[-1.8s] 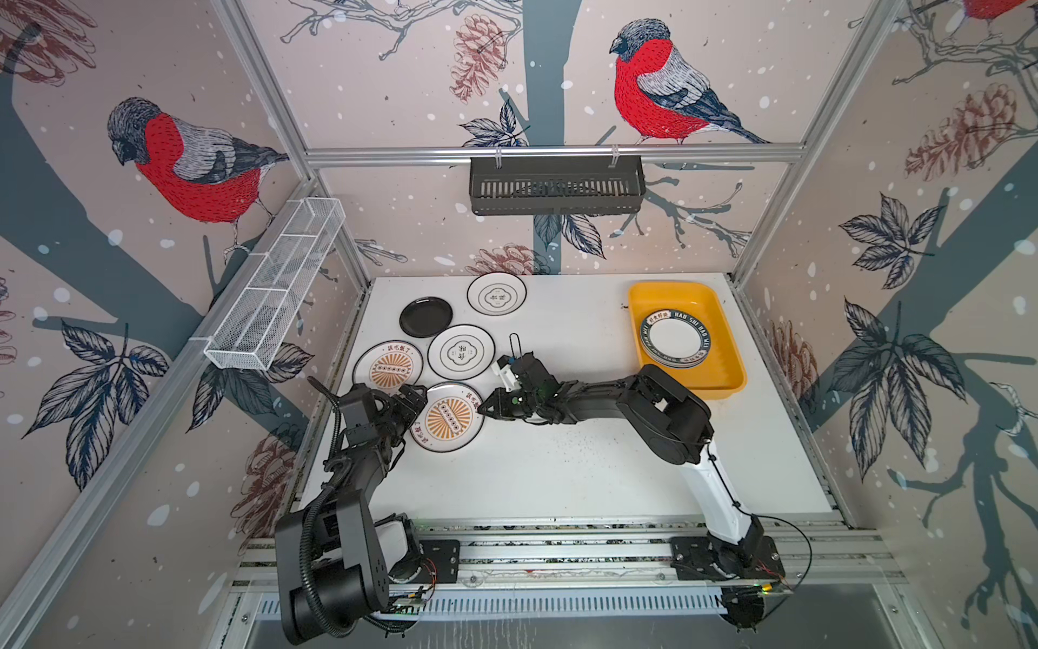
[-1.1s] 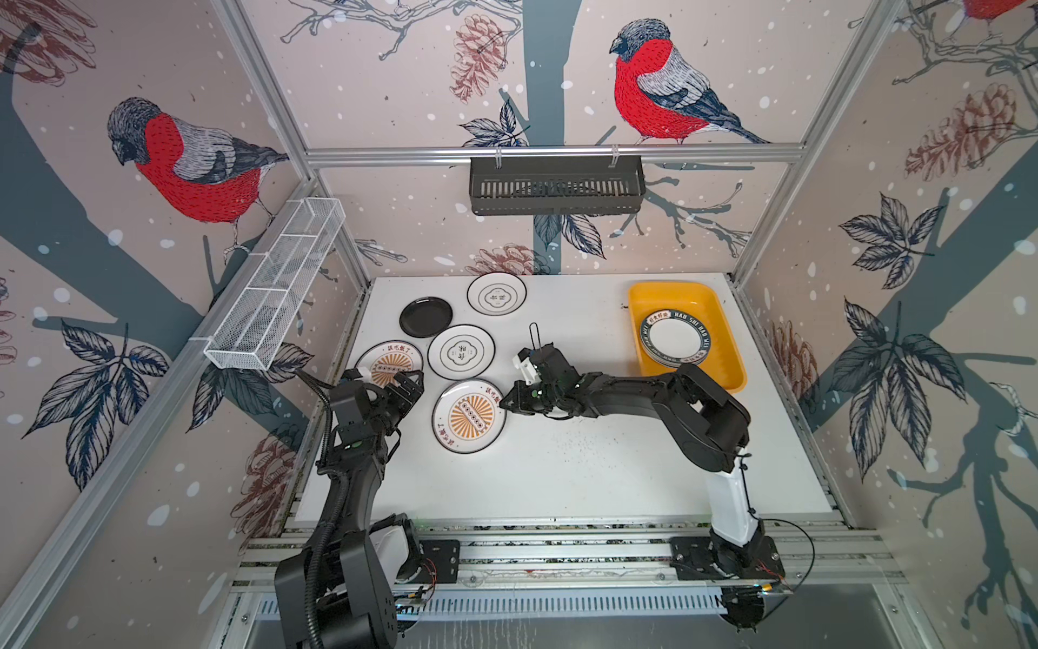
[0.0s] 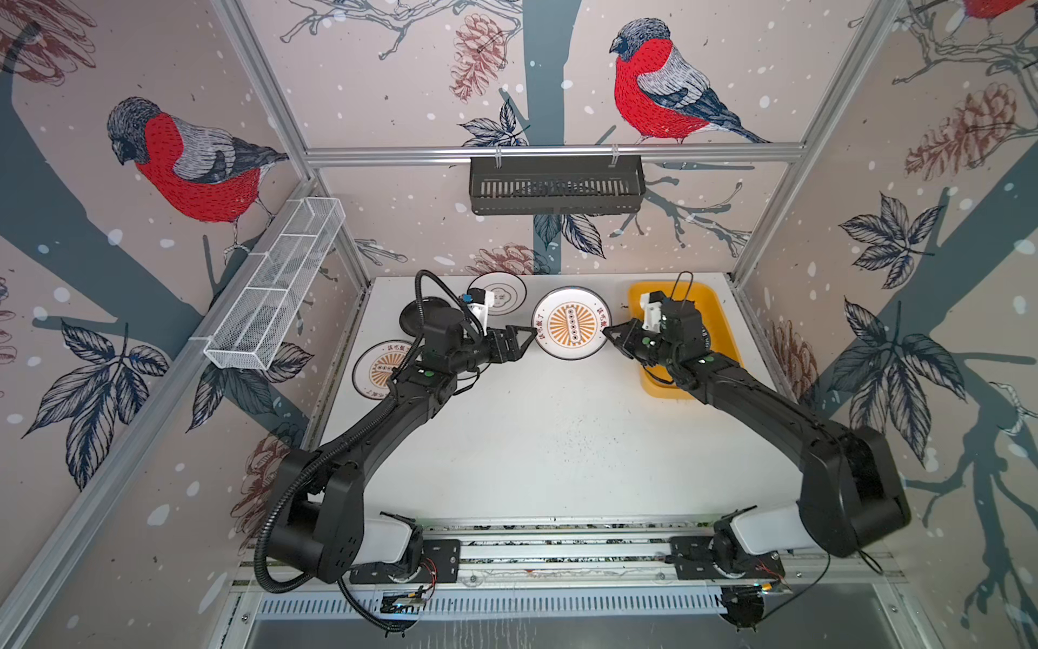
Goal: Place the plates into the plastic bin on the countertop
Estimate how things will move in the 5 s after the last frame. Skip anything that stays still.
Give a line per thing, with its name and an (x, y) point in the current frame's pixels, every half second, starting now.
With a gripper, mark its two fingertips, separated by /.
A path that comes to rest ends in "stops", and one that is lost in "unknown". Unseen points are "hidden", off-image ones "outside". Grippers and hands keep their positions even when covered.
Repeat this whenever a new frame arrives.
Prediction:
orange sunburst plate: (571, 323) (639, 312) (663, 320) (678, 326) (676, 328) stops
robot's left gripper: (510, 333)/(536, 332) (577, 333)/(604, 342) (606, 334)/(632, 346) (613, 336)/(638, 350) (617, 335)/(641, 349) (618, 335)/(643, 349) (617, 337)/(642, 349) (615, 335)/(640, 347) (611, 338)/(637, 349) (598, 337)/(624, 347) (559, 335)/(588, 338)
robot's right gripper: (605, 331)/(605, 331) (669, 328)/(669, 329) (702, 338)/(703, 338) (705, 342)/(705, 343) (703, 341)/(703, 342) (701, 343)/(701, 344) (701, 344)/(701, 345) (698, 342)/(701, 349) (699, 336)/(705, 352) (701, 324)/(715, 353) (691, 307)/(710, 332)

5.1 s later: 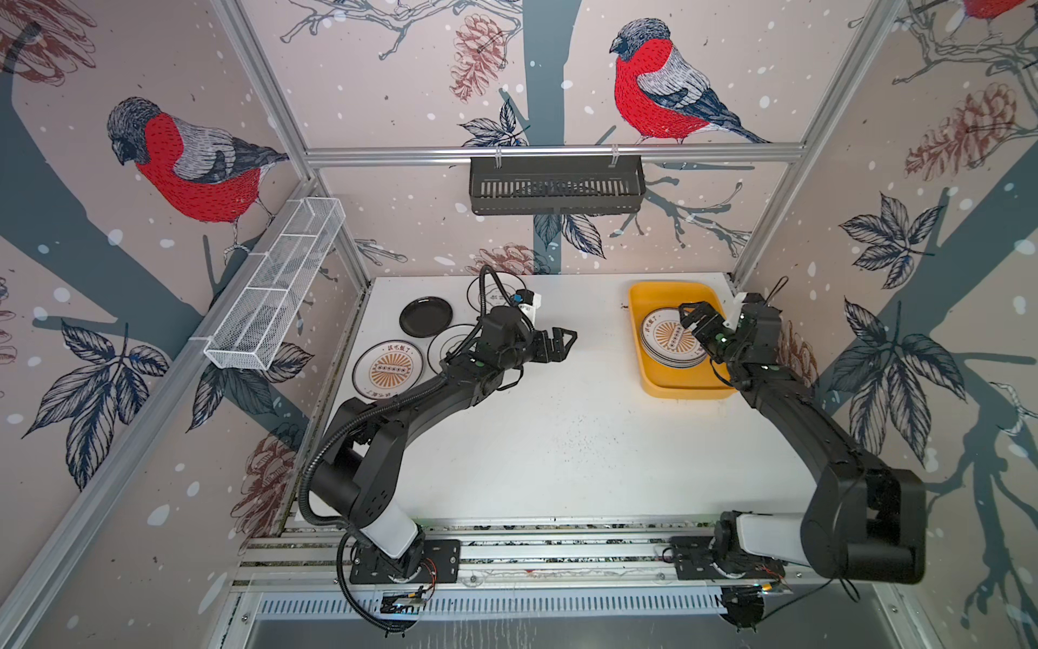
white plate with dark rim: (462, 352) (462, 352) (462, 352) (462, 352) (463, 352) (467, 350) (469, 351) (485, 342) (540, 328) (589, 334) (589, 336)
robot's left gripper: (545, 334)/(575, 335) (478, 356)/(506, 342) (424, 379)/(449, 355) (432, 383)/(450, 361) (439, 383)/(451, 365) (444, 372)/(448, 366) (444, 367)/(445, 365) (450, 357)/(451, 355) (508, 336)/(509, 335) (554, 341)/(555, 340) (553, 344)/(556, 341)
robot's right gripper: (681, 306)/(702, 329) (613, 310)/(635, 323) (534, 331)/(556, 337) (514, 344)/(535, 350) (521, 340)/(542, 348) (529, 336)/(549, 345) (532, 332)/(554, 341) (563, 327)/(585, 337) (602, 335)/(624, 345) (613, 344)/(625, 349) (620, 344)/(621, 344)

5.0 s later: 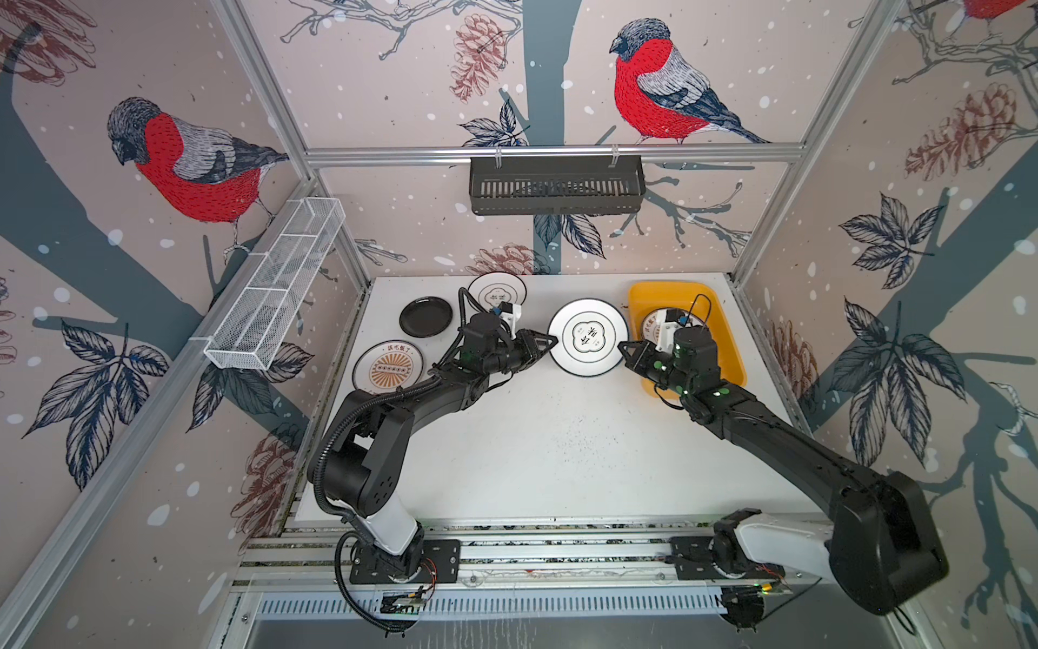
white plate with dark rim: (589, 337) (624, 335) (659, 332) (679, 329) (679, 326) (676, 326) (673, 331) stops
robot's left gripper: (552, 345)/(557, 340) (542, 334)/(561, 325) (581, 330)/(608, 335) (611, 336)/(639, 353) (618, 337)/(645, 355) (620, 338)/(647, 355) (619, 338)/(646, 355) (616, 340)/(644, 357) (613, 342)/(641, 358) stops
robot's right gripper: (620, 345)/(621, 345) (643, 346)/(644, 346) (686, 345)/(687, 346) (708, 348)/(709, 349) (703, 340)/(704, 340) (699, 338)/(699, 339) (696, 338)/(701, 348) (695, 333)/(704, 349) (693, 324)/(707, 351) stops

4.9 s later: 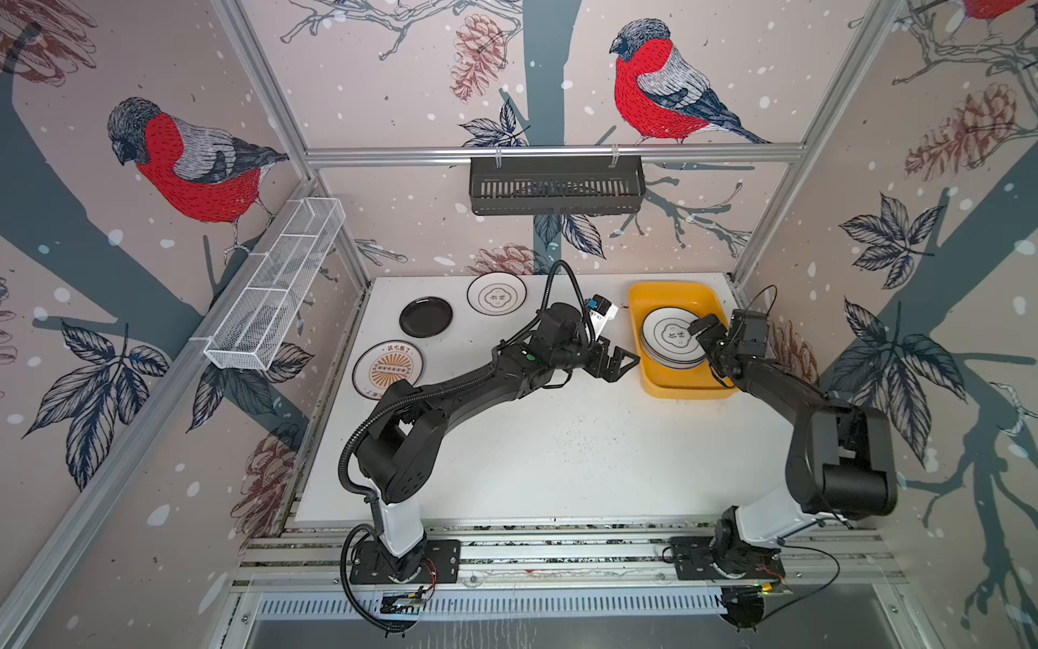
robot's left gripper: (611, 343)/(639, 360) (595, 343)/(625, 360) (560, 339)/(593, 353) (517, 343)/(551, 345) (475, 350)/(504, 336) (465, 336)/(489, 318) (470, 319)/(489, 302) (470, 319)/(487, 302) (473, 310)/(484, 298) (476, 309)/(480, 304) (479, 311)/(480, 309)
robot's right gripper: (696, 321)/(714, 349) (697, 314)/(716, 343) (665, 312)/(687, 335) (598, 322)/(622, 334) (554, 326)/(574, 324) (537, 325)/(554, 319) (544, 313)/(562, 310) (552, 308)/(569, 309) (559, 304)/(575, 308) stops

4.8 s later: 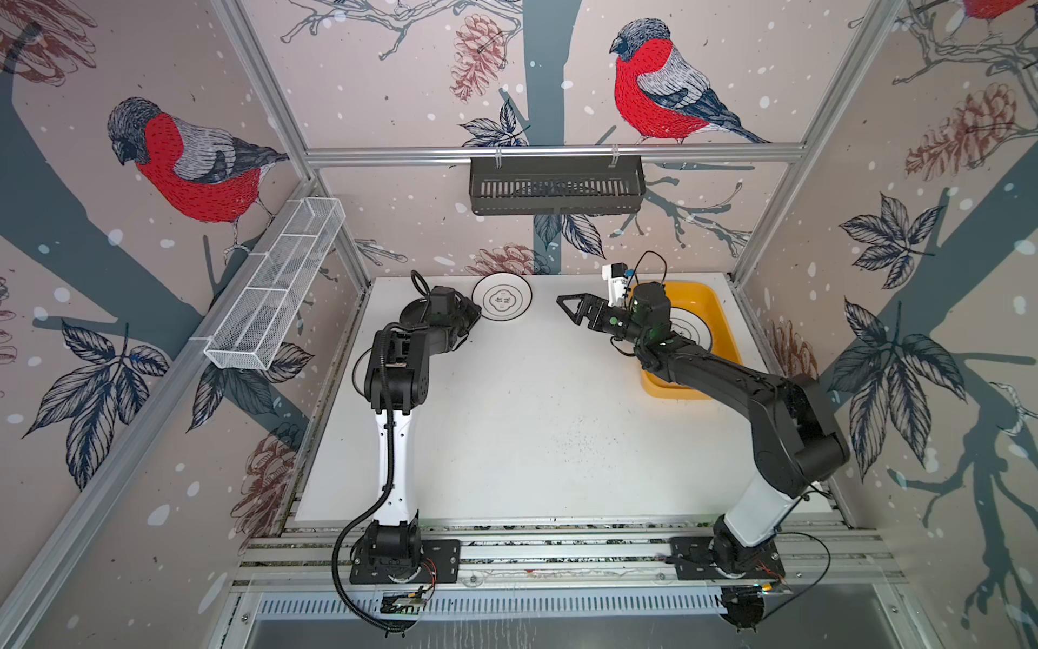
white plate with dark rim: (501, 297) (508, 301) (523, 307) (564, 323) (582, 331) (586, 332) (587, 330) (598, 330) (631, 327) (670, 333) (690, 333)
robot's left gripper: (478, 310)/(480, 308) (477, 310)/(478, 309) (493, 313)/(494, 312) (531, 325)/(533, 324) (547, 328)/(548, 327) (551, 329)/(552, 329) (548, 330)/(555, 327) (534, 326)/(558, 320) (577, 333)/(602, 345) (608, 352)/(634, 369) (614, 353)/(641, 372)
robot's right gripper: (561, 301)/(578, 306) (571, 301)/(592, 307) (603, 319)/(628, 328) (620, 335)/(646, 346) (615, 341)/(633, 349) (612, 342)/(620, 347) (615, 342)/(616, 342) (627, 340)/(627, 341) (655, 341)/(656, 341) (698, 351)/(698, 352) (713, 352)/(714, 353)

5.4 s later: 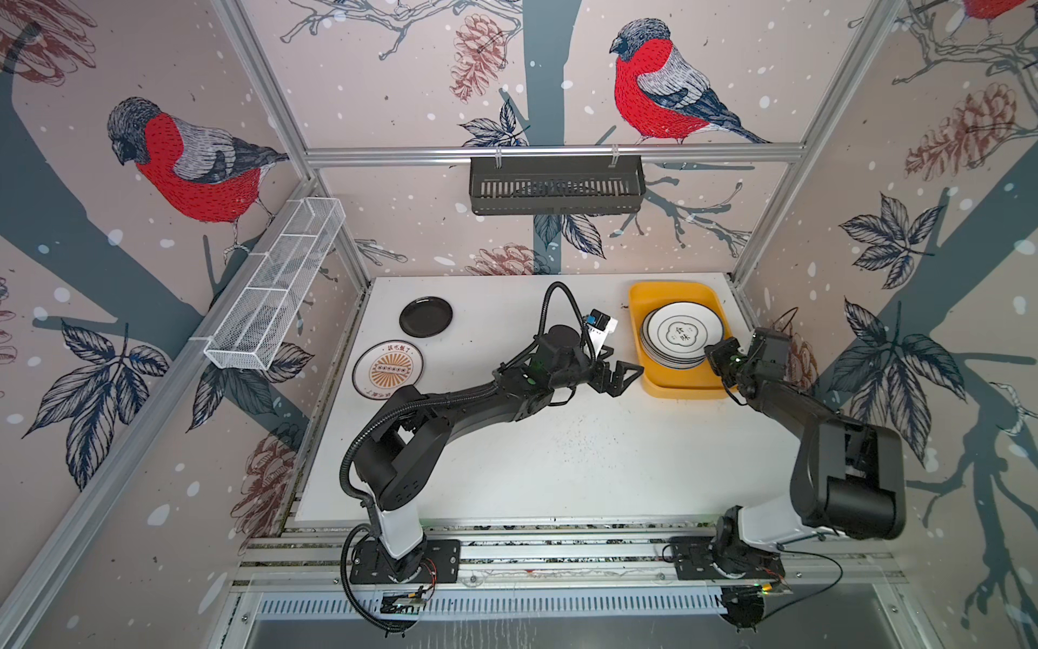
robot's left gripper: (614, 351)/(643, 370) (617, 351)/(645, 370) (619, 351)/(647, 369) (618, 352)/(647, 369) (610, 351)/(639, 368) (574, 341)/(605, 354) (502, 318)/(537, 320) (434, 316)/(468, 307) (401, 320)/(431, 306) (395, 321)/(420, 307) (409, 316)/(425, 306)
robot's right gripper: (709, 345)/(709, 346) (704, 343)/(705, 344) (701, 340)/(702, 344) (699, 332)/(707, 349) (692, 326)/(708, 351) (683, 312)/(705, 337) (627, 309)/(651, 321) (556, 320)/(577, 322) (526, 319)/(547, 319) stops

